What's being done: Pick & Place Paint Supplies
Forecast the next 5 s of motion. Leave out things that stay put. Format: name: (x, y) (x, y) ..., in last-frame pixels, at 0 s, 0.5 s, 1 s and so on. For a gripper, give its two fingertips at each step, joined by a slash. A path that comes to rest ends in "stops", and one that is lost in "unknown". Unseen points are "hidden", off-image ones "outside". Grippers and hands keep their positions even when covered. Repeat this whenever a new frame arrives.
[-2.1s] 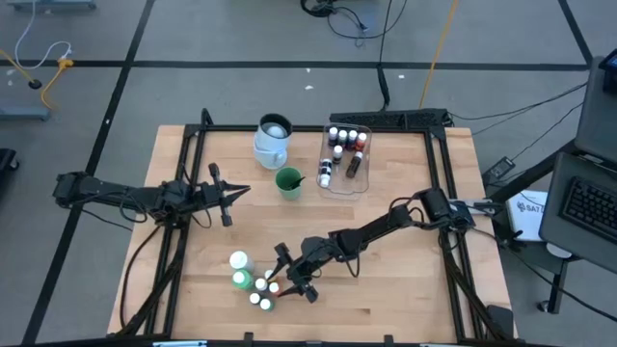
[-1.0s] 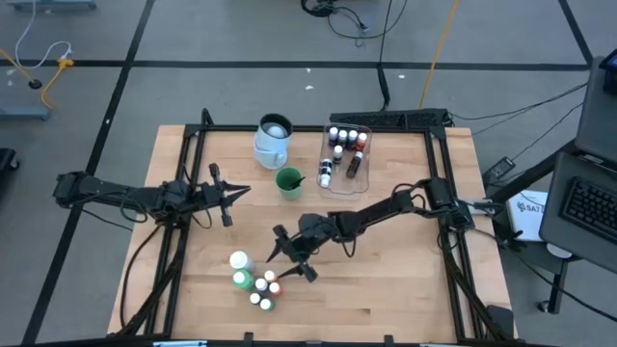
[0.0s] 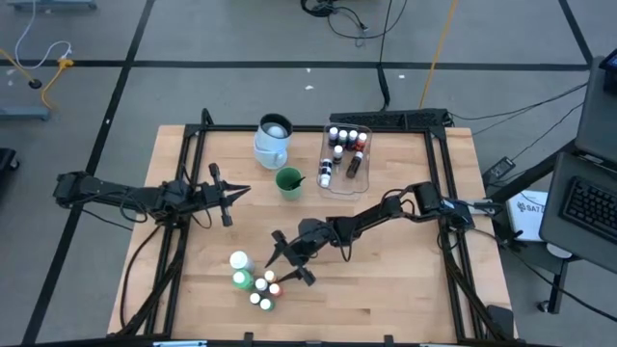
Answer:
yellow paint bottle: (271, 277) (271, 277) (271, 277) (271, 277) (280, 262) (310, 190) (333, 156) (342, 151) (348, 150) stops
robot's right gripper: (275, 282)/(265, 267) (273, 281)/(264, 268) (272, 282)/(264, 270) (270, 278)/(266, 272) (281, 262)/(276, 254) (312, 192)/(311, 182) (331, 153)/(333, 145) (349, 145)/(352, 139) (344, 146)/(349, 141) (341, 148)/(347, 142) (343, 141)/(351, 131)

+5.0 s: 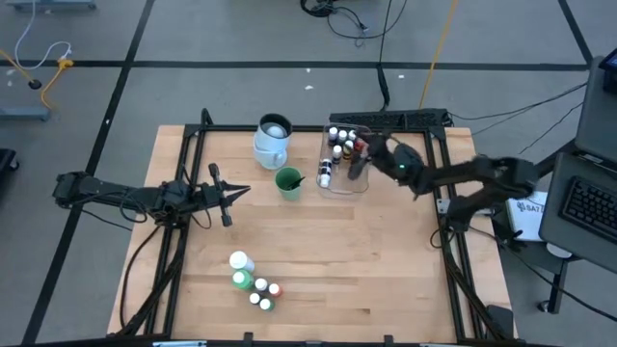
robot's right gripper: (343, 141)/(351, 131) (384, 162)/(385, 159) (373, 216)/(373, 216) (341, 239)/(341, 239) (321, 245)/(321, 245) (309, 252)/(308, 250) (283, 287)/(276, 278) (276, 297)/(264, 282) (276, 295)/(265, 280) (275, 296)/(266, 283) (273, 293)/(268, 286)

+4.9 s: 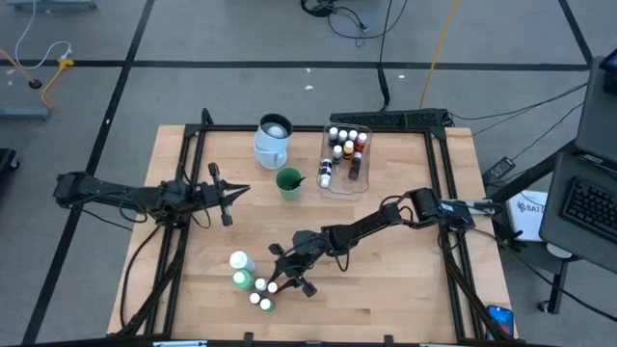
orange paint bottle: (274, 289) (283, 268) (334, 202) (348, 163) (344, 158) stops
robot's right gripper: (273, 293)/(268, 287) (278, 274)/(274, 267) (331, 204)/(333, 196) (344, 160)/(348, 154) (339, 153)/(343, 147) (341, 155)/(344, 149) (340, 155)/(343, 150) (338, 154)/(342, 148) (336, 151)/(343, 141) (373, 163)/(373, 161) (393, 179)/(393, 178)

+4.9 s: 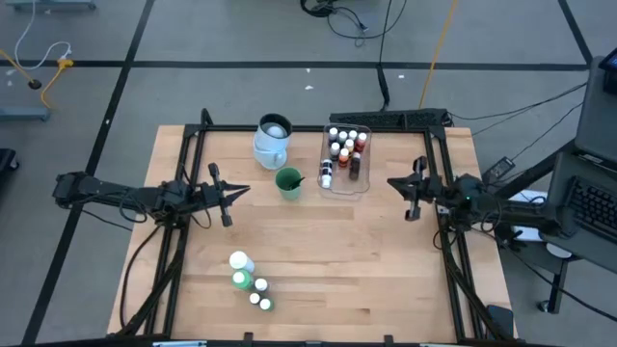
robot's left gripper: (250, 186)/(250, 188) (250, 186)/(250, 188) (250, 186)/(250, 188) (244, 186)/(244, 188) (247, 195)/(247, 197) (267, 202)/(267, 204) (277, 233)/(277, 235) (273, 290)/(273, 293) (272, 299)/(268, 316) (274, 300)/(269, 322) (271, 293)/(265, 315)
robot's right gripper: (391, 178)/(391, 178) (386, 183)/(386, 183) (385, 183)/(385, 183) (385, 190)/(385, 189) (386, 190)/(386, 190) (387, 188)/(387, 188) (386, 189)/(386, 188) (384, 191)/(384, 190) stops

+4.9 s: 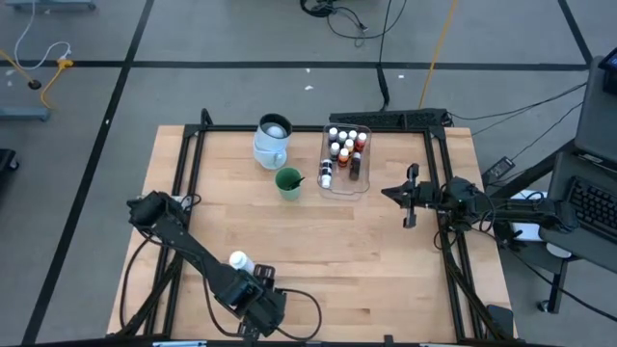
small green paint bottle: hidden hidden hidden hidden (353, 164) (348, 164) (347, 167) (347, 170) (347, 174) stops
robot's left gripper: (271, 295)/(265, 317) (272, 294)/(265, 313) (272, 304)/(269, 311) (319, 230)/(317, 238) (345, 144)/(347, 149) (341, 156)/(342, 162) (338, 157)/(340, 163) (337, 159)/(339, 167) (338, 156)/(340, 165) (310, 161)/(310, 162) (270, 193)/(270, 194)

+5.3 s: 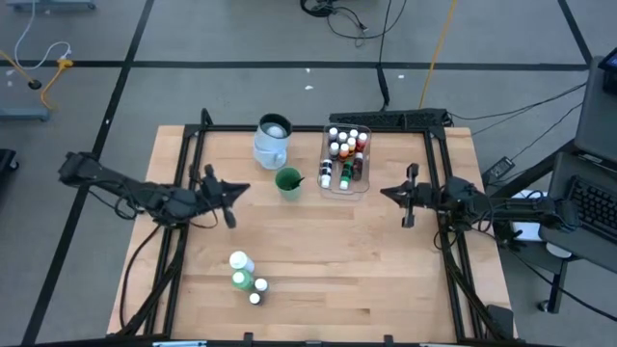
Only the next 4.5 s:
robot's right gripper: (381, 193)/(381, 193) (383, 190)/(383, 190) (381, 190)/(381, 190) (376, 193)/(376, 193) (372, 199)/(372, 199) (367, 213)/(367, 213) (344, 230)/(344, 229) (308, 259)/(307, 248) (269, 277)/(266, 261) (262, 284)/(259, 268)

